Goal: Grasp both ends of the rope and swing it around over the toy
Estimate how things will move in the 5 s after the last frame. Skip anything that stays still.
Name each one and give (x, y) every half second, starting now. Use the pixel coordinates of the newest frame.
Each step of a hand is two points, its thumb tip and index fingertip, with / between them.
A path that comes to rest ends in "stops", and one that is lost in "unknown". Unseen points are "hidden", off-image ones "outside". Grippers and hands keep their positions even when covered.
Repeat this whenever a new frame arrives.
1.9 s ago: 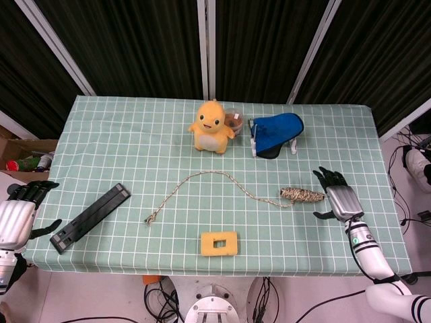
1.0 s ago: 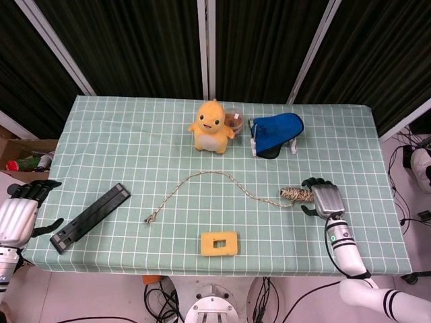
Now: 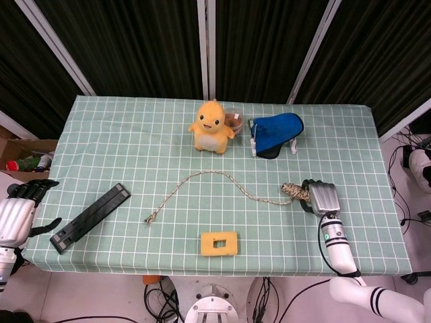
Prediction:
braided rope with wound bundle: (257, 192) (257, 188) (261, 178) (263, 175) (262, 175) (262, 175) (263, 175) (263, 175) stops
left robot hand: (61, 219)/(59, 182) (61, 222)/(61, 185) (70, 229)/(81, 189) (104, 224)/(114, 194) (140, 219)/(144, 200) (164, 218)/(162, 202) (162, 217)/(153, 205) (160, 217)/(154, 206) (152, 213)/(152, 209) (155, 213)/(155, 210) (156, 208)/(156, 204)
right robot hand: (301, 201)/(303, 188) (299, 193)/(302, 181) (303, 175)/(308, 160) (302, 168)/(308, 152) (300, 168)/(306, 152) (299, 168)/(306, 152) (300, 168)/(307, 152) stops

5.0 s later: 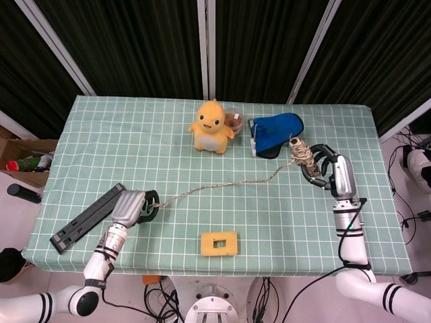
braided rope with wound bundle: (265, 172) (251, 176) (228, 173) (209, 178) (211, 169) (211, 161) (206, 160) (210, 160) (219, 155) (234, 151) (232, 155)
left robot hand: (156, 208)/(156, 203) (150, 195)/(150, 190) (156, 187)/(157, 181) (180, 168)/(181, 161) (226, 127)/(226, 119) (221, 82)/(220, 72) (163, 73)/(161, 65) (129, 86)/(125, 79) (112, 100)/(108, 93) (104, 121)/(103, 113) (128, 148)/(129, 140)
right robot hand: (302, 166)/(308, 150) (286, 167)/(291, 151) (256, 165)/(260, 149) (230, 177)/(231, 162) (212, 188)/(211, 169) (201, 195)/(201, 178) (220, 198)/(221, 180) (242, 195)/(245, 175) (265, 189)/(268, 167) (282, 177)/(287, 155) (272, 166)/(279, 147)

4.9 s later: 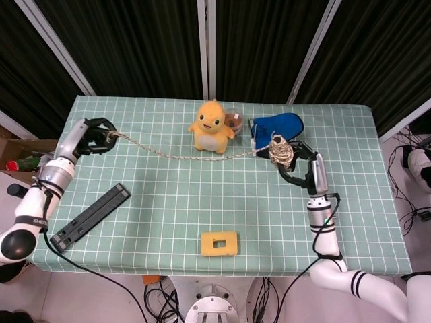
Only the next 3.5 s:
braided rope with wound bundle: (233, 151) (228, 164) (231, 173) (234, 173) (223, 169) (222, 166) (233, 157) (240, 154)
left robot hand: (113, 139)/(114, 132) (170, 173)/(171, 164) (227, 184)/(230, 175) (251, 150)/(253, 140) (212, 110)/(210, 102) (166, 104)/(163, 97) (138, 113)/(136, 105) (131, 120)/(130, 113)
right robot hand: (279, 166)/(286, 147) (252, 168)/(257, 149) (231, 173)/(235, 155) (224, 184)/(227, 165) (228, 198)/(230, 176) (246, 202)/(247, 179) (267, 191)/(269, 168) (275, 184)/(279, 161)

